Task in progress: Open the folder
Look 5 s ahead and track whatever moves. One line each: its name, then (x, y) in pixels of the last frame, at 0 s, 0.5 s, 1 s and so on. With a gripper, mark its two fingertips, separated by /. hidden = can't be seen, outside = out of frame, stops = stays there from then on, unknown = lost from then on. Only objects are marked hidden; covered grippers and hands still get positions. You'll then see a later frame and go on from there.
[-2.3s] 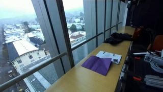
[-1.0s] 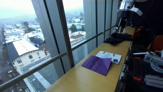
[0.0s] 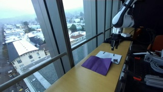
purple folder: (97, 65) (97, 65) (97, 65) (97, 65) (97, 65) (96, 66) (96, 63) (95, 59) (94, 60) (93, 61) (92, 62)
gripper: (116, 49)/(113, 50) (113, 54)/(109, 55) (112, 56)/(108, 58) (111, 59)/(108, 61) (110, 60)/(108, 61) (108, 61)/(107, 61) (106, 56)/(106, 56) (105, 51)/(105, 51) (102, 48)/(102, 49) (103, 52)/(103, 52) (103, 54)/(103, 54)

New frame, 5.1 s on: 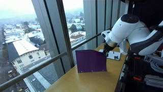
purple folder: (92, 62) (94, 63) (97, 63) (98, 63) (98, 63) (98, 66) (99, 66) (99, 65) (98, 66) (96, 67) (96, 71)
gripper: (103, 54)/(103, 54) (104, 53)/(103, 53) (109, 60)/(109, 60) (110, 61)/(110, 61) (110, 62)/(110, 63) (111, 67)/(111, 67) (111, 71)/(111, 71) (105, 69)/(105, 69) (100, 69)/(100, 69) (101, 69)/(101, 73) (103, 56)/(102, 61)

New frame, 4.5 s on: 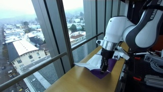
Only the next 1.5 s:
purple folder: (96, 67) (96, 71) stops
gripper: (101, 69)/(101, 74) (103, 55)/(101, 60) (105, 42)/(103, 43) (105, 39)/(103, 40)

